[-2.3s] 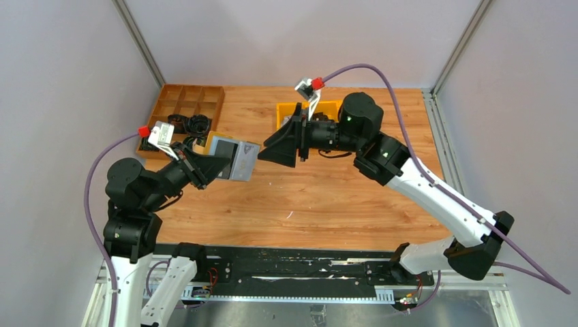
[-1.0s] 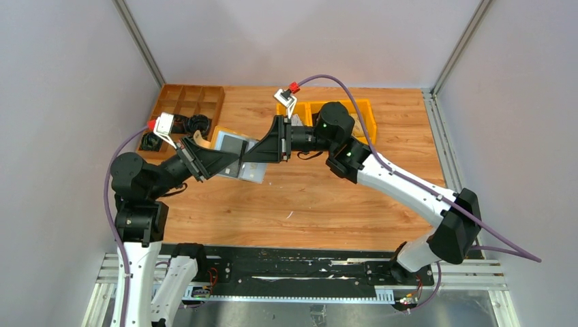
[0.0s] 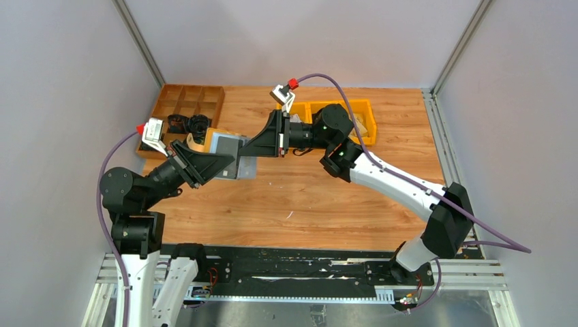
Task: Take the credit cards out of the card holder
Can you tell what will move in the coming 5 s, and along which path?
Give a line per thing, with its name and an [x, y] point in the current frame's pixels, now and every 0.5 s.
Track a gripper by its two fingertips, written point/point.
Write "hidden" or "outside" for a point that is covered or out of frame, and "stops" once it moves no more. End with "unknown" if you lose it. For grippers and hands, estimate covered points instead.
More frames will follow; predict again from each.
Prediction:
yellow card holder with clear sleeves: [230, 154] [229, 156] [233, 161] [237, 167] [227, 166] [228, 167] [232, 167] [235, 167] stops
black credit card: [227, 157] [227, 159] [229, 164] [233, 170] [230, 169] [231, 170] [231, 170] [231, 171] [234, 172] [240, 173] [241, 171]
silver VIP credit card: [247, 159] [244, 162] [249, 166] [255, 170] hidden hidden hidden [253, 171] stops
robot's left gripper: [234, 156]/[234, 156] [233, 157]/[233, 157] [233, 160]/[236, 163] [237, 167]/[237, 167] stops
robot's right gripper: [238, 151]/[238, 151] [236, 154]/[236, 154] [237, 157]/[237, 157] [247, 162]/[247, 162] [245, 161]/[244, 161] [246, 164]/[245, 163] [244, 167]/[243, 166] [241, 166]/[241, 166] [245, 169]/[245, 169] stops

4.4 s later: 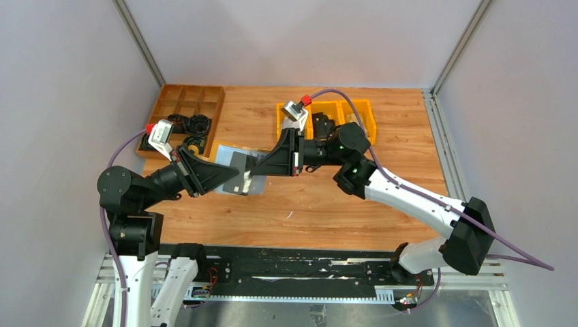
yellow card holder with clear sleeves: [240, 170] [238, 168] [235, 165] [230, 163] [232, 165] [235, 170] [235, 178] [237, 191] [235, 195] [239, 197] [242, 191]
black credit card: [239, 173] [240, 172] [265, 155] [322, 118] [333, 115] [326, 125] [324, 126] hidden hidden hidden hidden
silver VIP credit card: [257, 175] [256, 173] [252, 170] [243, 167] [247, 169] [249, 174] [249, 181] [250, 192] [249, 198] [253, 202] [258, 202]
robot's left gripper: [238, 167]/[238, 168] [237, 166]/[237, 166] [230, 158]/[231, 159] [229, 163]/[230, 163] [231, 163]/[232, 164] [233, 169]/[234, 170] [231, 176]/[232, 177] [233, 191]/[234, 192] [236, 196]/[236, 197] [238, 201]/[238, 202] [234, 193]/[239, 206]
robot's right gripper: [251, 170]/[251, 170] [248, 168]/[248, 168] [266, 155]/[266, 155] [329, 115]/[329, 115] [336, 111]/[336, 111] [324, 115]/[331, 116] [285, 109]/[296, 96] [250, 199]/[245, 171] [245, 206]/[241, 187] [239, 198]/[238, 194] [247, 179]/[247, 179]

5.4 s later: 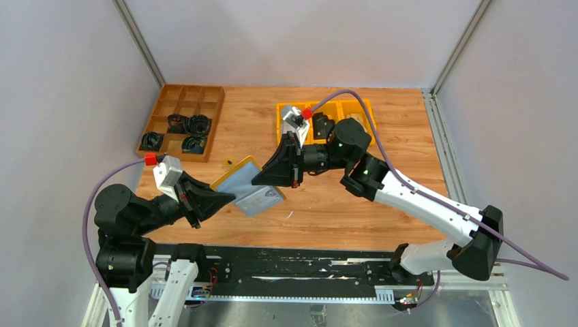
yellow card holder with clear sleeves: [247, 186] [246, 189] [245, 189] [242, 179] [244, 178] [242, 184] [244, 172] [245, 165] [245, 164] [248, 173] [247, 179]
silver VIP credit card: [259, 201] [256, 202] [252, 204] [240, 197] [238, 196] [235, 199] [234, 183] [233, 173] [232, 171] [233, 174] [233, 181]
robot's left gripper: [234, 191]/[234, 192] [233, 191]/[233, 192] [229, 185]/[241, 211] [237, 183]/[241, 195] [237, 185]/[238, 185] [235, 189]/[238, 192] [235, 185]/[242, 202] [235, 171]/[238, 177] [233, 170]/[234, 171] [234, 175]/[234, 175] [234, 181]/[235, 182]
robot's right gripper: [252, 180]/[252, 180] [245, 189]/[242, 177] [240, 190]/[240, 190] [244, 170]/[244, 170] [241, 171]/[242, 162] [245, 181]/[245, 181] [250, 163]/[250, 163] [256, 165]/[256, 165] [258, 164]/[256, 157] [256, 159]/[255, 149] [259, 170]/[260, 158]

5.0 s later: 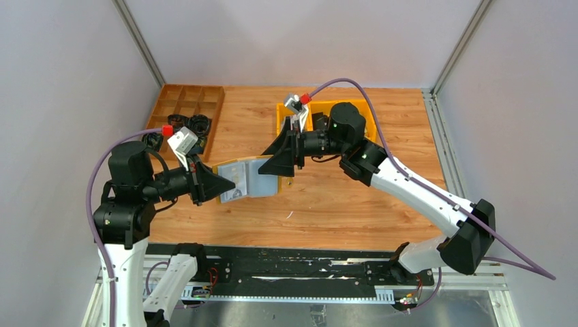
robot's left gripper: [234, 181]/[235, 182] [233, 179]/[238, 186] [240, 177]/[241, 183] [236, 174]/[237, 176] [233, 171]/[235, 173] [231, 168]/[233, 170] [234, 170]/[235, 171] [239, 173]/[242, 179] stops
robot's right gripper: [258, 170]/[260, 158] [259, 169]/[259, 169] [260, 167]/[260, 167] [263, 164]/[263, 164] [279, 136]/[282, 129] [251, 177]/[251, 172] [249, 174]/[247, 170] [247, 172]/[247, 172] [249, 174]/[248, 173] [247, 171]/[247, 171] [252, 176]/[250, 174]

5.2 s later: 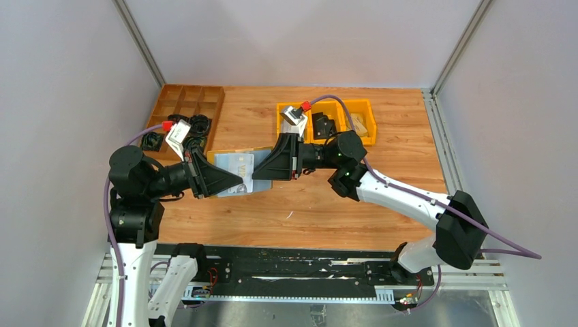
silver VIP credit card: [240, 174] [239, 173] [245, 171] [249, 169] [248, 169] [263, 159] [290, 141] [310, 131] [301, 124] [292, 123] [293, 127]
robot's left gripper: [242, 176]/[242, 177] [241, 173]/[243, 177] [241, 172]/[242, 174] [241, 171]/[242, 172] [241, 170]/[241, 171] [240, 169]/[241, 170] [238, 164]/[239, 165] [232, 170]/[234, 172] [234, 175]/[235, 176] [237, 176]/[238, 178] [237, 183]/[238, 185]
robot's right gripper: [252, 175]/[250, 174] [248, 170]/[248, 170] [255, 168]/[255, 168] [258, 169]/[258, 169] [254, 165]/[254, 165] [264, 168]/[264, 168] [288, 150]/[288, 150] [321, 125]/[321, 125] [304, 118]/[304, 118] [289, 118]/[298, 120] [268, 132]/[265, 122]

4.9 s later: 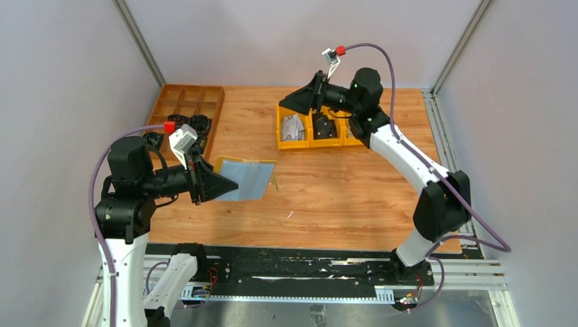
yellow card holder with clear sleeves: [243, 179] [241, 183] [240, 183] [255, 183] [258, 183] [255, 188] [253, 189] [247, 189] [243, 189] stops
robot's left gripper: [237, 181]/[238, 183] [236, 185]/[237, 187] [234, 183]/[235, 186] [234, 186]/[238, 196] [234, 183]/[235, 187] [235, 186]/[239, 199] [232, 182]/[240, 205] [223, 175]/[238, 197] [227, 182]/[227, 183] stops
robot's right gripper: [279, 104]/[284, 100] [255, 176]/[247, 162] [240, 176]/[240, 174] [251, 173]/[251, 173] [257, 172]/[257, 172] [254, 177]/[254, 177] [252, 177]/[252, 177] [244, 179]/[244, 179] [244, 180]/[244, 180] [268, 178]/[269, 160] [260, 174]/[264, 150]

